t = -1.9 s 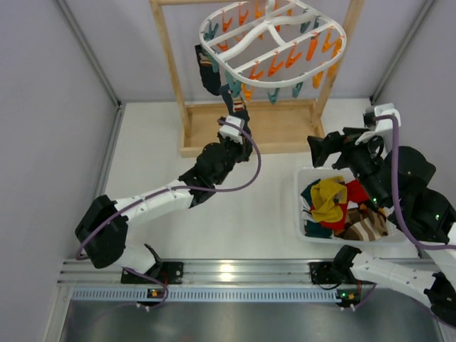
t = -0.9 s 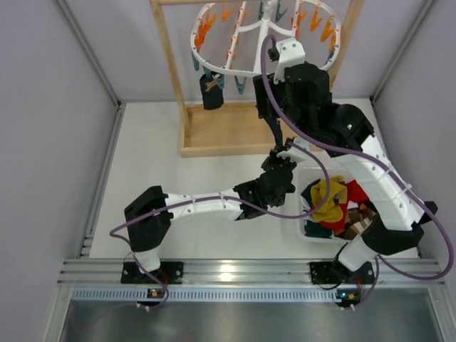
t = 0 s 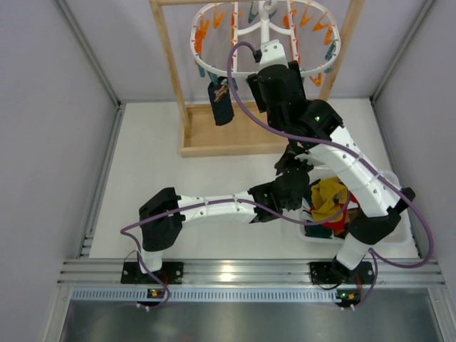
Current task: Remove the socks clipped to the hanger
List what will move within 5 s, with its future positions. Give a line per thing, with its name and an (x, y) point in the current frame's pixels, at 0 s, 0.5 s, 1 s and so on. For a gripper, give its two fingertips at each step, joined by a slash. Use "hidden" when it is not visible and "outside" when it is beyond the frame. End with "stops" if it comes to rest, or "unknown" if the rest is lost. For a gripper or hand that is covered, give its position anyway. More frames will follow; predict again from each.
navy patterned sock: hidden hidden hidden (283, 162) hidden hidden hidden (361, 205) stops
navy patterned sock: (221, 101) (217, 117) (220, 113) (223, 110) (211, 108) (211, 101) (212, 93) (212, 88) (212, 90) (210, 92) (215, 98)
robot's left gripper: (290, 145)/(290, 145) (292, 147)/(292, 147) (293, 147)/(293, 147) (294, 155)/(294, 155) (286, 167)/(286, 167) (337, 196)/(337, 196) (359, 193)/(374, 216) (284, 160)/(308, 177) (204, 141)/(228, 145) (195, 113)/(214, 119) (212, 101)/(213, 101)
robot's right gripper: (268, 92)/(291, 84) (271, 91)/(289, 85) (276, 83)/(287, 81) (276, 83)/(283, 81) (262, 108)/(294, 96) (342, 134)/(379, 127) (342, 140)/(379, 135) (335, 140)/(372, 136) (318, 139)/(352, 132) (302, 143)/(334, 132) (292, 145)/(323, 132)

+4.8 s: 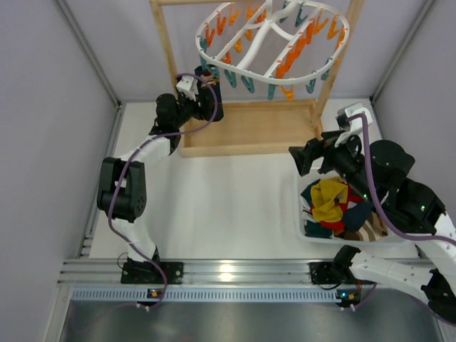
navy patterned sock: (210, 93) (227, 108) (243, 122) (264, 125) (273, 126) (274, 128) (275, 129) (276, 130) (276, 130) (282, 141) (293, 161)
robot's left gripper: (203, 97)/(220, 104) (218, 106)/(218, 106) (249, 135)/(249, 135) (275, 147)/(275, 147) (275, 146)/(275, 146) (277, 146)/(277, 146) (280, 147)/(280, 147) (281, 148)/(281, 148) (281, 148)/(281, 148) (279, 152)/(279, 152) (261, 159)/(261, 159)
robot's right gripper: (291, 146)/(322, 133) (290, 141)/(321, 128) (290, 119)/(323, 108) (258, 91)/(290, 80) (251, 98)/(279, 87) (255, 105)/(280, 94) (253, 101)/(275, 91) (255, 98)/(269, 92) (254, 100)/(270, 93) (257, 96)/(263, 93) (249, 112)/(280, 100)

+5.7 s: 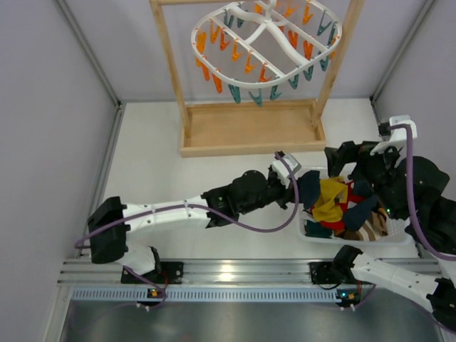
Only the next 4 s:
navy patterned sock: (307, 188) (348, 201) (363, 205) stops
robot's left gripper: (304, 185)/(304, 185) (363, 186)/(367, 191) (321, 182)/(340, 201) (220, 154)/(245, 158) (137, 157)/(166, 151) (140, 171)/(168, 168) (134, 170)/(162, 165) stops
robot's right gripper: (327, 146)/(362, 141) (356, 151)/(393, 151) (346, 153)/(383, 152) (321, 151)/(356, 149) (318, 162)/(348, 163) (332, 169)/(364, 167) (337, 171)/(370, 170) (341, 171)/(374, 171) (341, 171)/(374, 171)

